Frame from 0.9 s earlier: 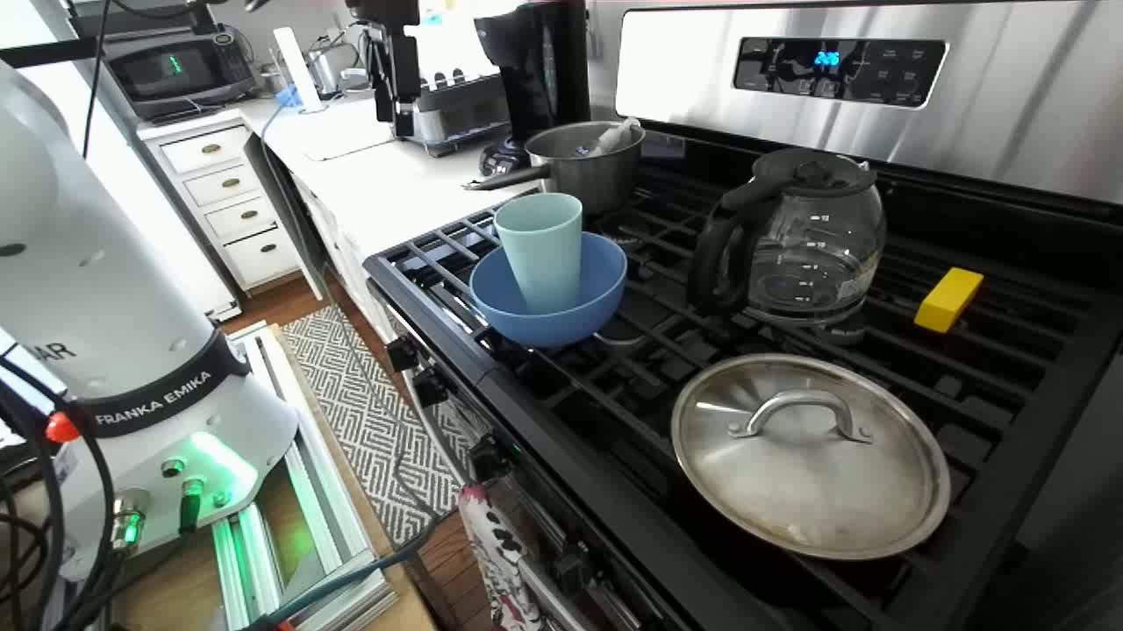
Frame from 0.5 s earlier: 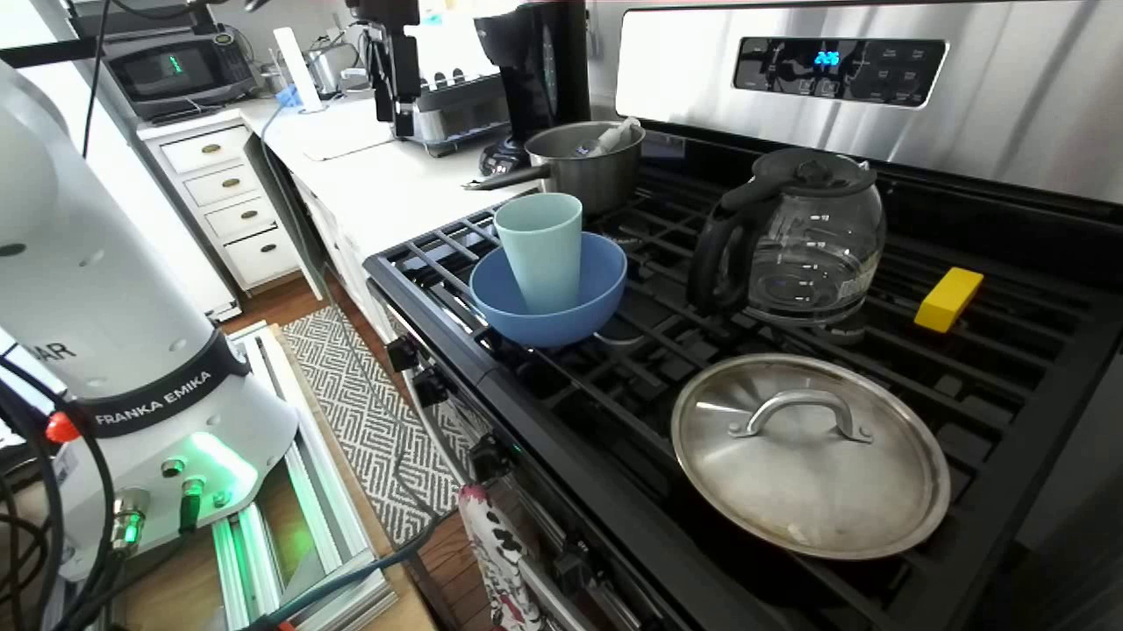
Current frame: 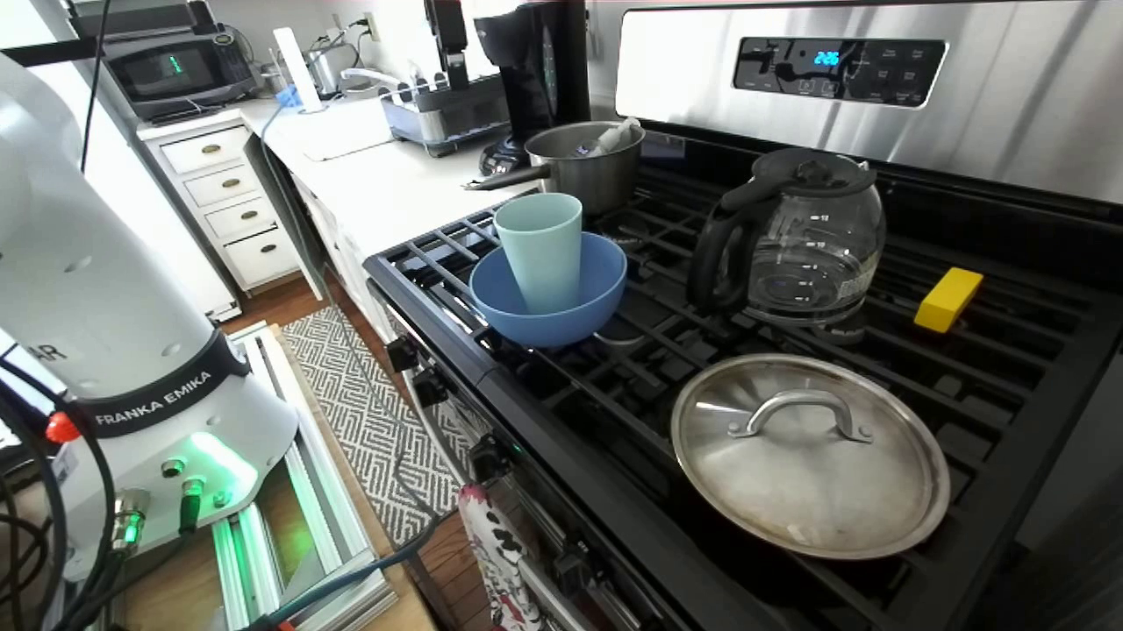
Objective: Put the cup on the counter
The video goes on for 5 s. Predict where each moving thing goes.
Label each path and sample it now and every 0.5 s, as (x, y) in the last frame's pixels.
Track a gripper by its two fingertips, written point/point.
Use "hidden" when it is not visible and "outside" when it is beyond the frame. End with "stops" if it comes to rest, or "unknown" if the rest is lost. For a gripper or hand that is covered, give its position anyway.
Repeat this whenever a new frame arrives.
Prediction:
light teal cup: (544, 258) (544, 258) (544, 258) (544, 258) (544, 258) (544, 258) (544, 258) (542, 251) (539, 241) (501, 151) (420, 105)
gripper: (462, 89)/(454, 73) (489, 66)/(503, 44) (479, 74)/(505, 49) (488, 134)/(509, 109) (502, 215)/(519, 178) (515, 251)/(529, 210) (515, 265)/(526, 229) (522, 266)/(525, 251) (535, 235)/(536, 233) (512, 113)/(512, 111) (407, 70)/(406, 69)

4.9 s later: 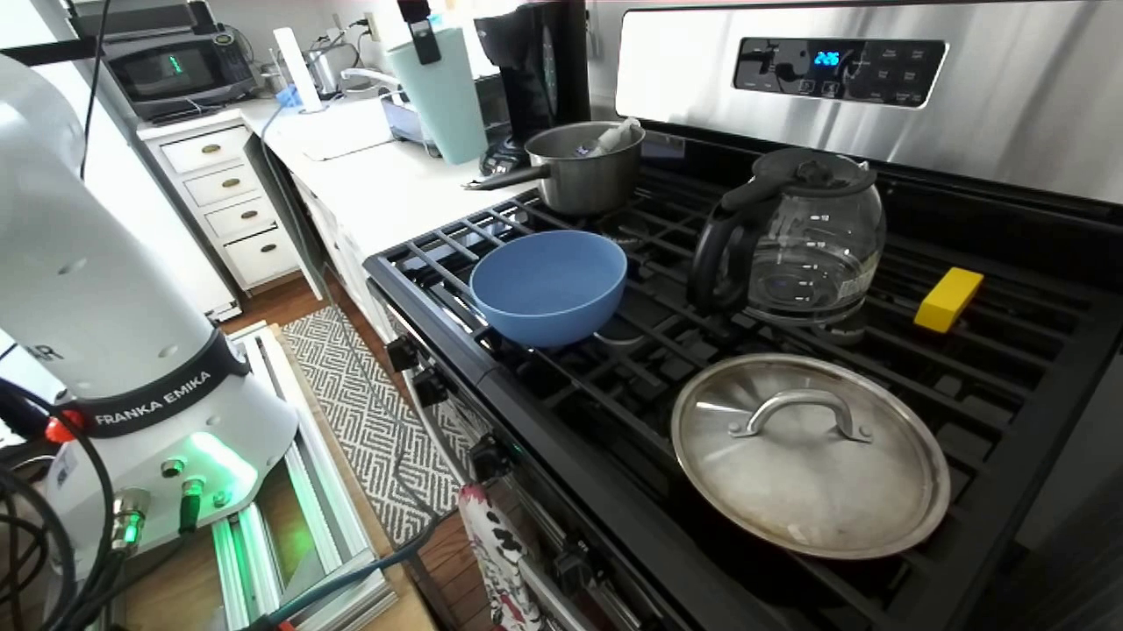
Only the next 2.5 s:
light teal cup: (440, 95) (369, 133) (372, 154) (410, 157) (447, 160) (483, 163)
gripper: (434, 62)/(434, 61) (372, 110)/(371, 109) (376, 130)/(375, 130) (443, 137)/(442, 136) (480, 143)/(480, 142) (485, 152)/(484, 151)

